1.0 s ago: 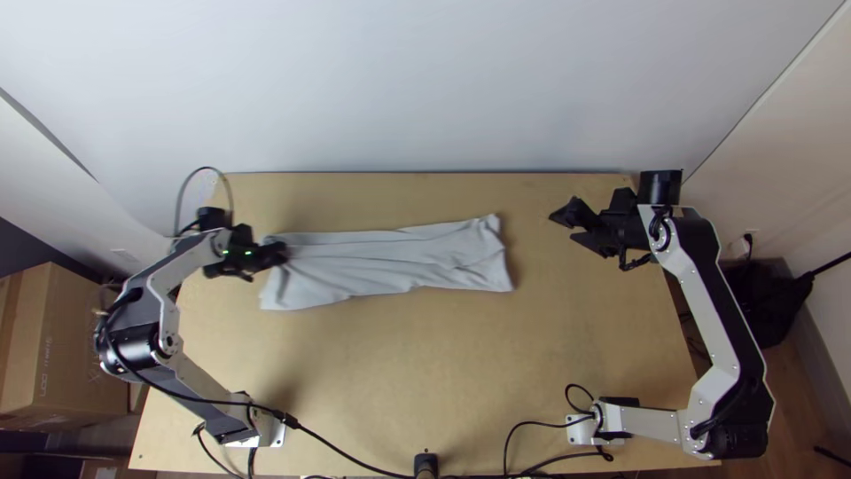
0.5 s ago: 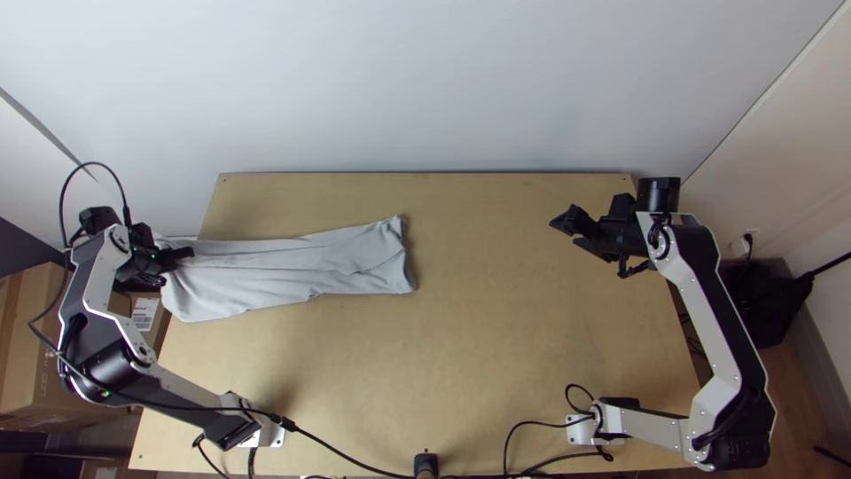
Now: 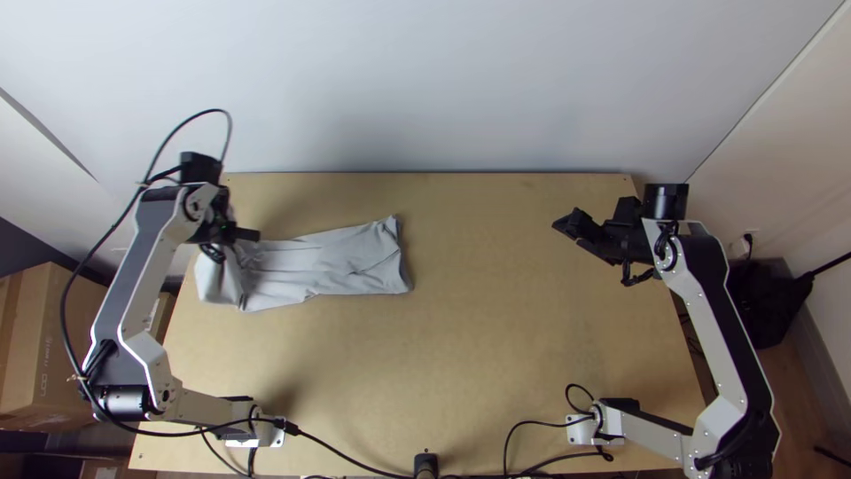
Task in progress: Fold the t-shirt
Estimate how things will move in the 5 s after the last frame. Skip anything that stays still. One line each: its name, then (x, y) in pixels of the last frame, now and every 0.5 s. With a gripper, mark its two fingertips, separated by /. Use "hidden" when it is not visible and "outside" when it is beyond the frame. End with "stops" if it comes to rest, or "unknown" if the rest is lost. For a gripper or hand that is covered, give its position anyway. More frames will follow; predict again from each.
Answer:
light grey t-shirt: (300, 266) (318, 264) (335, 262) (342, 261) stops
robot's left gripper: (201, 233)/(245, 240) (286, 214)/(325, 228) (352, 228)/(384, 245) (362, 211)/(400, 225) (225, 176)/(274, 170) (137, 227)/(189, 210) (121, 244)/(172, 225) (120, 240)/(171, 221) stops
robot's right gripper: (551, 222)/(578, 240) (566, 233)/(594, 252) (557, 251)/(585, 269) (514, 258)/(546, 269) (419, 262)/(454, 254) (343, 261)/(376, 245) (364, 272)/(393, 254) (401, 253)/(434, 239) (390, 223)/(420, 233) (377, 235)/(405, 245) (369, 251)/(397, 258)

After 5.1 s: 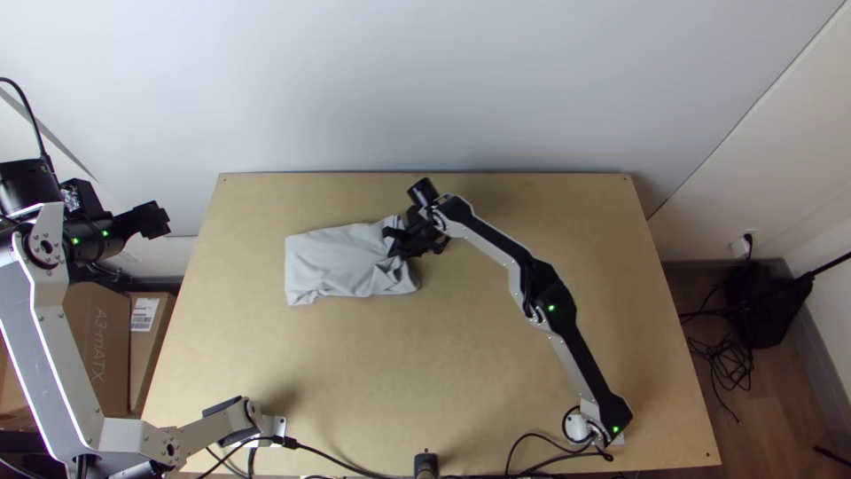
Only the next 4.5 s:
light grey t-shirt: (351, 261) (473, 226) (570, 211) (598, 216) stops
robot's left gripper: (119, 237)/(169, 219) (118, 236)/(169, 218) (132, 226)/(182, 210) (142, 202)/(191, 188) (88, 167)/(146, 152) (89, 244)/(149, 227) (172, 279)/(221, 272) (211, 294)/(253, 288) stops
robot's right gripper: (378, 249)/(406, 257) (497, 208)/(518, 226) (612, 207)/(627, 232) (718, 195)/(750, 216) outside (803, 197)/outside (676, 268)/(733, 281) (623, 283)/(661, 296) stops

